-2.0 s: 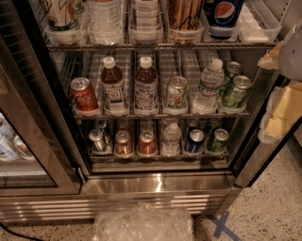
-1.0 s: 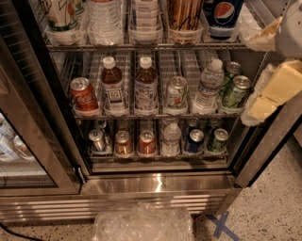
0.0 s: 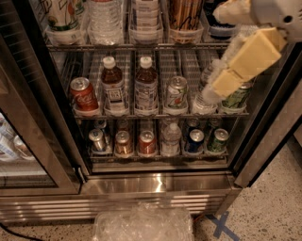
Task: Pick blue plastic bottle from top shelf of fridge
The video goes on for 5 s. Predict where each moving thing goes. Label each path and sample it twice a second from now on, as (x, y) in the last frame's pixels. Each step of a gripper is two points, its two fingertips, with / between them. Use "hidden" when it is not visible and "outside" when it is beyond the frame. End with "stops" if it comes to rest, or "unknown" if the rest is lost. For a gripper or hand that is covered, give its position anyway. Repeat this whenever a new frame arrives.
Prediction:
robot gripper with yellow fingers: (207, 97)/(215, 13) (153, 98)/(181, 30) (122, 96)/(164, 36) (104, 92)/(153, 37) (69, 96)/(130, 43) (52, 105)/(121, 53) (31, 112)/(113, 59) (35, 109)/(124, 62) (56, 110)/(143, 75) (65, 108)/(155, 82) (74, 102)/(163, 82)

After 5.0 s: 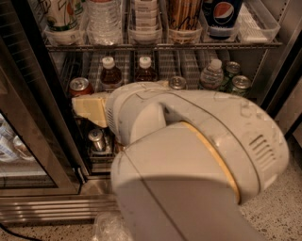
robot gripper with yellow fingers: (74, 102)/(163, 82) (74, 102)/(164, 82) (80, 96)/(168, 78) (84, 74)/(165, 62) (84, 68)/(165, 58) (92, 50)/(168, 42) (107, 41)/(172, 33) (107, 32)/(168, 24) (99, 20)/(160, 13) (80, 2)/(148, 0) (75, 0)/(146, 0)

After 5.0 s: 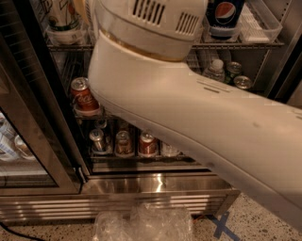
robot gripper with yellow fingers: (75, 0)/(146, 0) (85, 7)/(155, 7) (94, 12)/(162, 12) (102, 15)/(167, 15) (111, 19)/(172, 19) (117, 17)/(171, 17) (123, 15)/(170, 16) (126, 13)/(167, 14) (126, 12)/(165, 13) (130, 12)/(160, 13) (132, 11)/(160, 12)

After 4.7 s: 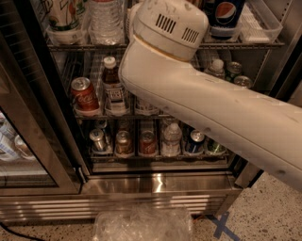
plastic tea bottle with blue and white label: (145, 17) (146, 16) (147, 14) (147, 13) hidden hidden hidden hidden hidden (125, 13) (122, 24)
robot gripper with yellow fingers: (131, 12)/(159, 13) (132, 11)/(160, 12) (133, 9)/(161, 10) (132, 7)/(160, 8) (129, 1)/(159, 2) (125, 0)/(156, 1) (121, 0)/(153, 0) (110, 2)/(147, 2) (102, 12)/(145, 12) (98, 25)/(144, 24) (94, 39)/(142, 39)

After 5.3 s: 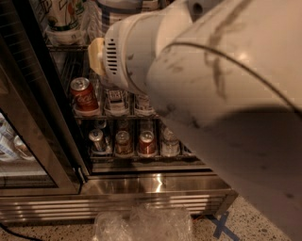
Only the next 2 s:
plastic tea bottle with blue and white label: (120, 32) (108, 33) (105, 47) (107, 67) (109, 87)
robot gripper with yellow fingers: (92, 49)/(142, 48) (80, 52)/(132, 52) (77, 69)/(128, 65) (80, 93)/(128, 84) (82, 117)/(128, 104)

